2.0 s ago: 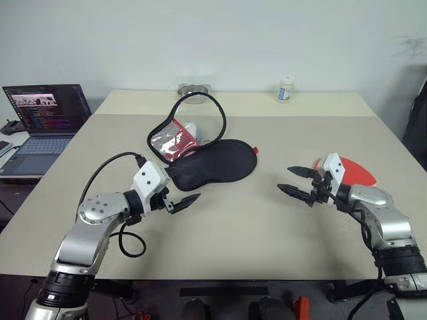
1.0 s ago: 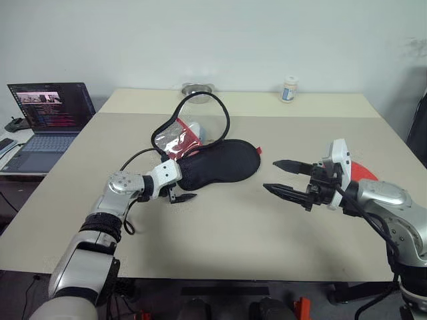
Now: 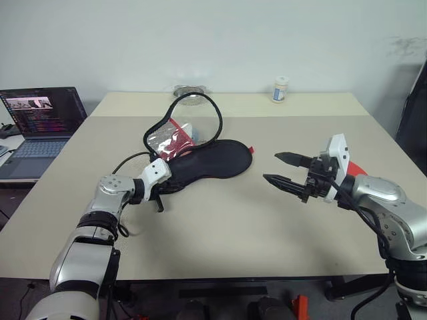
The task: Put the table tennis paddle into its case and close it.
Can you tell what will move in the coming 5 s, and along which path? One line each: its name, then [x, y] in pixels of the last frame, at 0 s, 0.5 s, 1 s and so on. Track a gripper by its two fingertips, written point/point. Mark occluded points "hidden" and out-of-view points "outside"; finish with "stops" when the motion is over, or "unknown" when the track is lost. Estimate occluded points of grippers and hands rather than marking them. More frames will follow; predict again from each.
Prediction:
black and red paddle case: [195, 143] [205, 148] [217, 155] [217, 155] [214, 155] [210, 155] [221, 161] [235, 172] stops
blue and white plush keychain: [187, 134] [190, 134] [191, 134] [192, 133] [189, 134] [185, 134] [192, 137] [204, 141] stops
left gripper: [185, 187]/[181, 183] [212, 193]/[208, 190] [243, 199]/[239, 196] [198, 198]/[189, 181] [190, 195]/[181, 177] [193, 199]/[185, 180] [195, 200]/[189, 181] [201, 204]/[196, 183] [203, 203]/[198, 182] [216, 198]/[209, 176] [253, 194]/[247, 168]
right gripper: [262, 175]/[274, 155] [268, 184]/[279, 164] [274, 195]/[283, 175] [252, 191]/[266, 181] [235, 190]/[246, 183] [229, 189]/[234, 185] [252, 188]/[254, 185] [273, 195]/[275, 193] [280, 192]/[286, 188] [308, 181]/[329, 171] [353, 185]/[372, 176]

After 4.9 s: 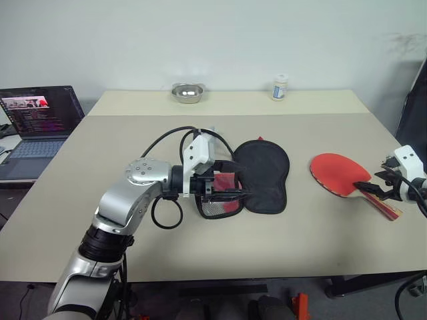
black and red paddle case: [236, 173] [232, 173] [229, 173] [231, 173] [233, 173] [231, 173] [233, 173] [234, 173] [234, 173] [242, 170] [255, 167]
red table tennis paddle: [350, 181] [344, 179] [336, 176] [320, 147] [263, 155] [254, 161] [257, 163] [259, 166] stops
left gripper: [254, 193]/[247, 167] [252, 196]/[246, 171] [251, 198]/[245, 173] [223, 190]/[218, 167] [216, 186]/[210, 164] [216, 185]/[209, 163] [215, 184]/[209, 162] [215, 185]/[209, 163] [208, 185]/[201, 164] [213, 169]/[207, 155] [237, 144]/[235, 139]
right gripper: [353, 184]/[374, 174] [351, 190]/[367, 182] [347, 193]/[355, 189] [326, 167]/[335, 163] [267, 175]/[275, 171] [254, 181]/[263, 177] [257, 184]/[266, 179] [260, 183]/[268, 178] [255, 177]/[269, 169] [264, 169]/[284, 155] [288, 162]/[305, 143]

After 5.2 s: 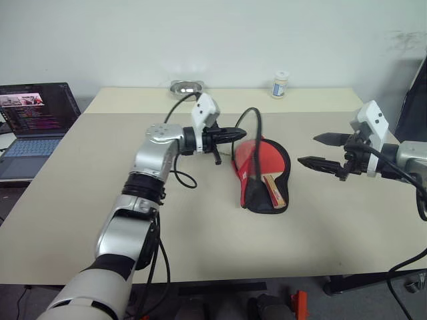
black and red paddle case: [260, 165] [261, 171] [260, 171] [259, 171] [255, 171] [237, 183] [236, 205] [249, 212] [251, 212] [253, 211] [255, 211]
red table tennis paddle: [262, 167] [261, 167] [260, 167] [259, 167] [255, 167] [238, 178] [238, 199] [249, 206] [251, 206] [252, 205] [254, 205]
blue and white plush keychain: hidden [204, 139] [204, 139] [203, 140] [199, 141] [198, 144] [206, 152] [207, 159] stops
left gripper: [247, 134]/[246, 132] [247, 158]/[246, 156] [221, 161]/[220, 159] [204, 162]/[203, 160] [199, 163]/[199, 161] [193, 188]/[193, 186] [199, 207]/[198, 205] [201, 210]/[201, 208] [200, 206]/[200, 204] [200, 202]/[199, 200] [202, 187]/[197, 182]
right gripper: [298, 159]/[313, 138] [293, 163]/[311, 149] [280, 173]/[297, 167] [273, 176]/[285, 172] [269, 179]/[272, 176] [250, 191]/[253, 189] [251, 215]/[253, 212] [263, 217]/[266, 211] [261, 204]/[266, 190] [259, 191]/[266, 169] [243, 190]/[251, 169]

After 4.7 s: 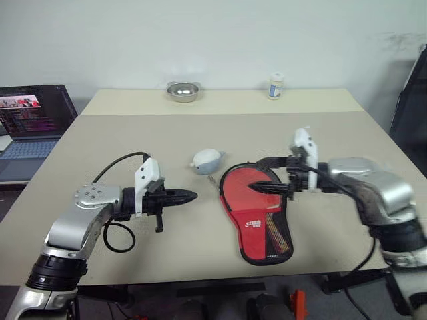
blue and white plush keychain: [207, 161] [208, 162] [209, 163] [212, 163] [214, 161] [230, 140] [283, 148] [288, 158] [286, 170] [285, 176] [288, 175]
left gripper: [198, 196]/[197, 194] [205, 181]/[197, 174] [211, 167]/[197, 154] [216, 168]/[205, 159] [216, 164]/[210, 158] [235, 144]/[230, 139] [288, 153]/[286, 147] [290, 161]/[288, 155] [292, 172]/[286, 160] [290, 169]/[274, 156] [271, 161]/[254, 145]
right gripper: [248, 185]/[256, 163] [239, 193]/[249, 173] [231, 201]/[242, 183] [232, 201]/[244, 182] [236, 205]/[248, 185] [233, 208]/[245, 187] [233, 212]/[245, 191] [230, 216]/[243, 195] [229, 218]/[242, 197] [227, 219]/[241, 198] [236, 211]/[250, 192]

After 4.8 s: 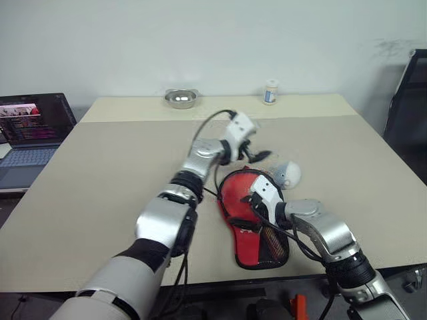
black and red paddle case: [254, 217] [257, 216] [260, 216] [262, 216] [263, 216] [266, 218] [272, 222] [276, 223] [280, 225] [278, 225] [274, 223]
red table tennis paddle: [253, 210] [257, 210] [261, 210] [263, 210] [264, 210] [266, 212] [274, 216] [277, 217] [282, 219] [280, 219] [276, 217]
blue and white plush keychain: [286, 175] [290, 176] [293, 176] [297, 176] [300, 175] [303, 177] [324, 198] [337, 246] [341, 307] [331, 306] [299, 306]
left gripper: [272, 152]/[254, 138] [268, 173]/[254, 155] [264, 195]/[253, 172] [265, 207]/[256, 183] [268, 208]/[259, 184] [274, 213]/[267, 187] [280, 219]/[274, 193] [285, 219]/[277, 194] [294, 220]/[285, 195] [292, 219]/[282, 195] [280, 212]/[271, 188]
right gripper: [226, 219]/[240, 199] [250, 199]/[266, 181] [275, 178]/[292, 163] [285, 173]/[302, 160] [286, 180]/[300, 169] [297, 179]/[304, 173] [321, 202]/[327, 195] [338, 255]/[340, 245] [347, 316]/[348, 306] [344, 306]/[343, 288] [317, 242]/[318, 211]

